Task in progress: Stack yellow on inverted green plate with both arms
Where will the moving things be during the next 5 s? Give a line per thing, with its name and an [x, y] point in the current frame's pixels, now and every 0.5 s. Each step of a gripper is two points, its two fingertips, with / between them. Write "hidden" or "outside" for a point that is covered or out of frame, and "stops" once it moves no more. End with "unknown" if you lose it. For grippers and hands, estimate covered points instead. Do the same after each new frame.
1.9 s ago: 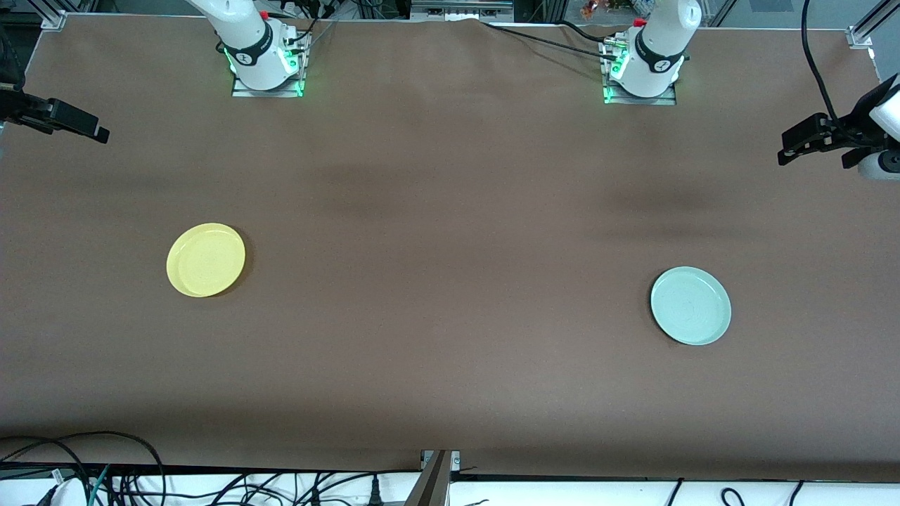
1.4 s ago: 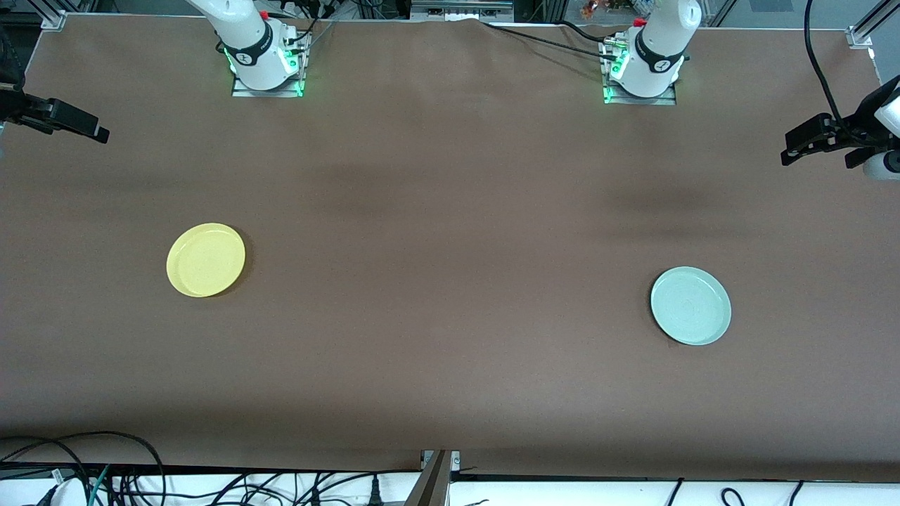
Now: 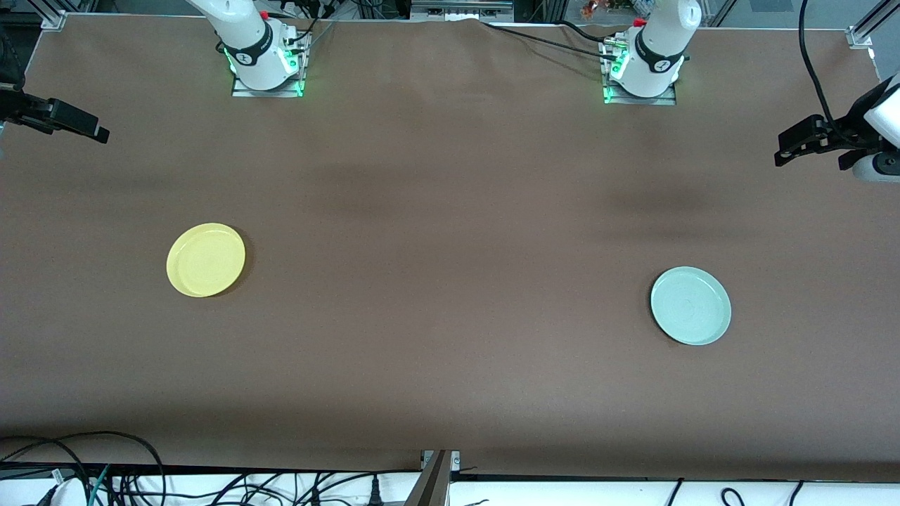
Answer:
robot's left gripper: [779, 160]/[838, 163] [768, 171]/[825, 175] [759, 186]/[812, 189] [752, 198]/[803, 199] [754, 198]/[805, 199] [758, 198]/[809, 199] [758, 198]/[810, 199] [753, 210]/[804, 211] [736, 253]/[781, 253] [710, 276]/[750, 277] [711, 287]/[749, 287]

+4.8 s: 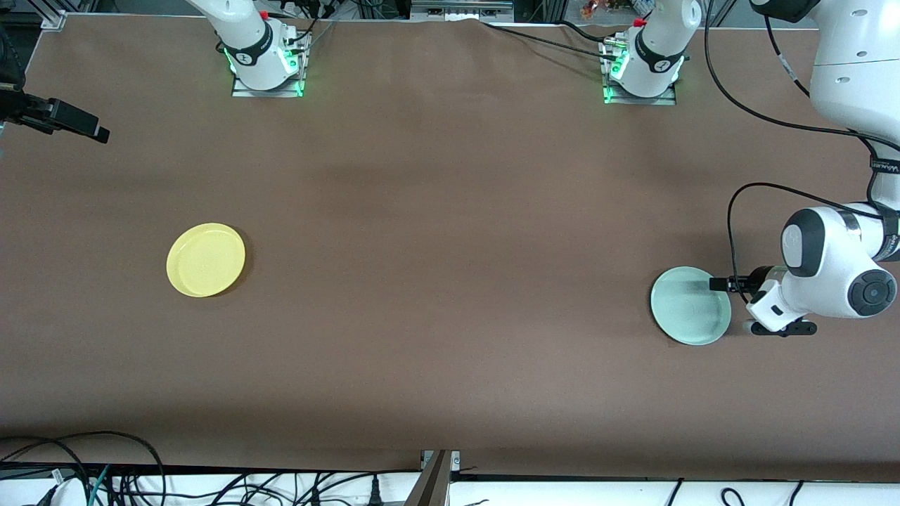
pale green plate: [690, 305] [690, 305] [690, 305] [691, 306] [692, 309] [678, 316] [664, 323] [649, 330] [585, 310] [522, 291] [473, 272]
robot's left gripper: [712, 282]/[750, 282] [712, 300]/[750, 301] [711, 306]/[748, 308] [712, 308]/[733, 310] [721, 312]/[726, 312] [724, 320]/[728, 321] [726, 332]/[729, 333] [697, 337]/[701, 339] [626, 328]/[630, 330] [541, 288]/[544, 290] [482, 265]/[484, 265]

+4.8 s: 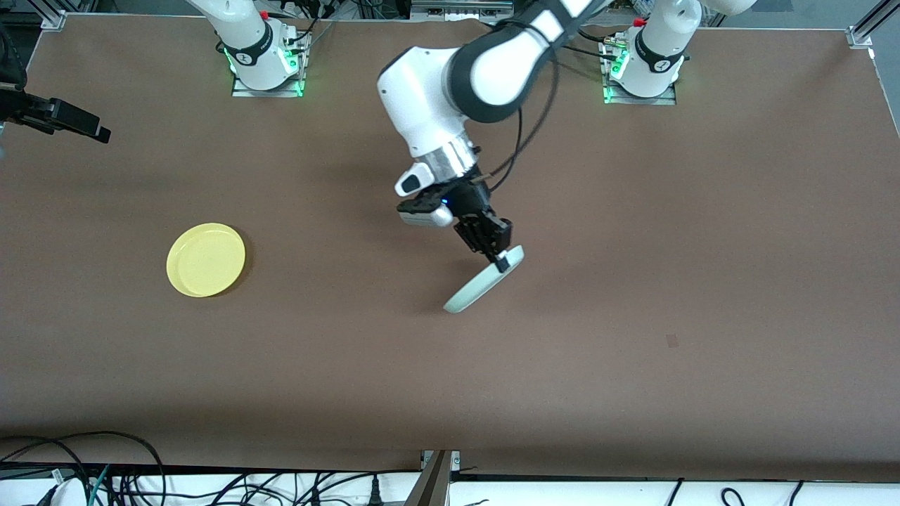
pale green plate: [484, 280] [457, 261] [438, 247] [431, 242] [418, 240] [420, 246] stops
robot's left gripper: [504, 270]/[506, 270] [461, 249]/[462, 248] [445, 228]/[446, 227] [430, 224]/[437, 217] [387, 213]/[406, 211] [377, 220]/[406, 224] [358, 229]/[395, 236] [327, 209]/[366, 211] [283, 184]/[325, 185] [249, 154]/[290, 153] [271, 147]/[302, 139]
robot's right gripper: [56, 129]/[106, 137] [56, 129]/[106, 137] [56, 129]/[106, 137] [56, 129]/[106, 137] [56, 129]/[106, 137] [56, 129]/[106, 137] [51, 129]/[100, 138] [48, 129]/[98, 139] [46, 130]/[97, 141] [36, 146]/[86, 160] [45, 183]/[93, 196]

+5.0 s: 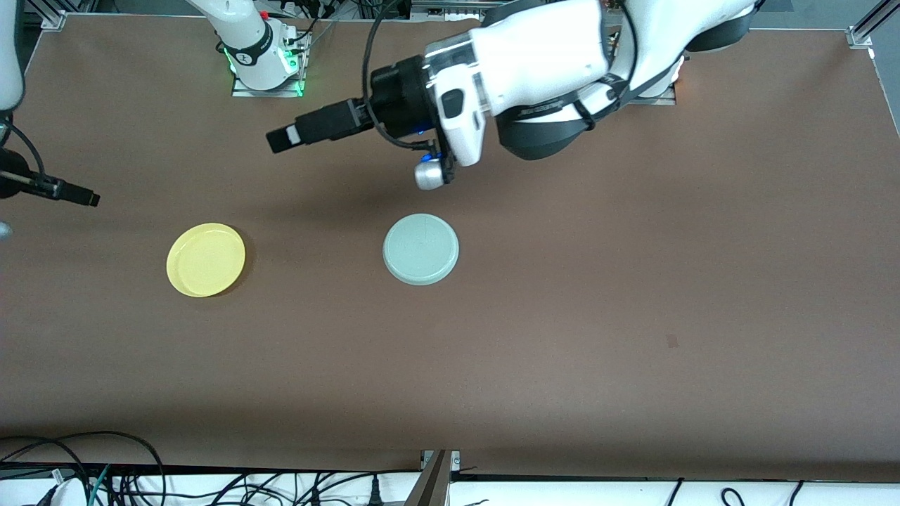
yellow plate: [205, 260] [205, 260] [205, 260] [205, 260] [205, 261] [220, 256] [258, 250] [335, 250] [389, 249] [409, 244] [418, 239]
robot's left gripper: [273, 144]/[303, 135] [364, 93]/[368, 83] [556, 81]/[541, 69] [659, 50]/[655, 42] [657, 55]/[670, 47] [687, 125]/[710, 113] [683, 145]/[727, 135] [730, 149]/[785, 140] [737, 163]/[792, 153] [737, 181]/[794, 174] [747, 175]/[808, 175]
robot's right gripper: [47, 186]/[94, 199] [100, 228]/[139, 239] [134, 254]/[168, 262] [154, 256]/[180, 260] [171, 257]/[174, 258] [178, 254]/[178, 254] [214, 251]/[215, 251] [298, 248]/[299, 249] [353, 244]/[354, 244] [370, 242]/[371, 242] [379, 239]/[380, 239]

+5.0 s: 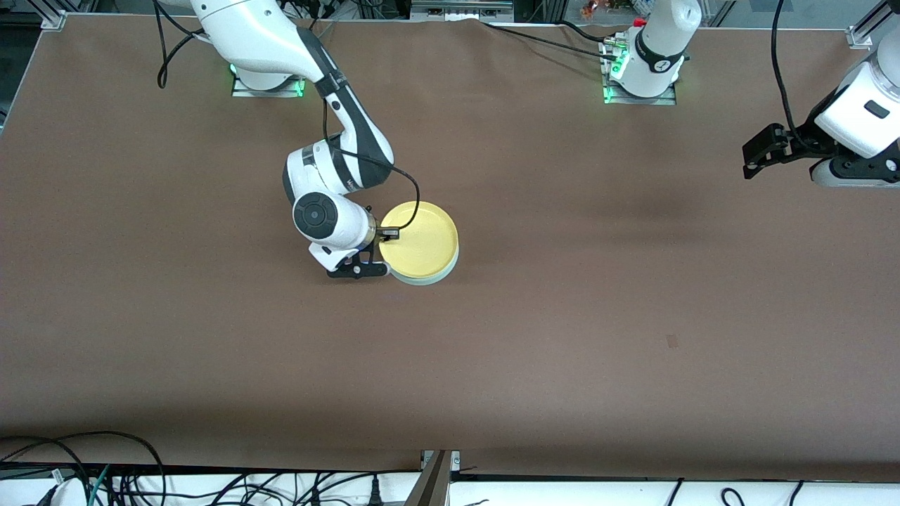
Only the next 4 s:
robot's left gripper: [747, 173]/[808, 175] [743, 166]/[804, 172] [747, 157]/[809, 163] [751, 157]/[812, 163] [754, 158]/[816, 163] [765, 158]/[825, 164] [763, 158]/[822, 164] [760, 159]/[819, 165] [754, 161]/[813, 168]
robot's right gripper: [379, 239]/[380, 239] [368, 245]/[389, 244] [272, 255]/[315, 258] [188, 221]/[236, 225] [124, 184]/[174, 188] [79, 171]/[134, 176] [77, 168]/[132, 173] [75, 169]/[127, 173] [74, 149]/[127, 157]

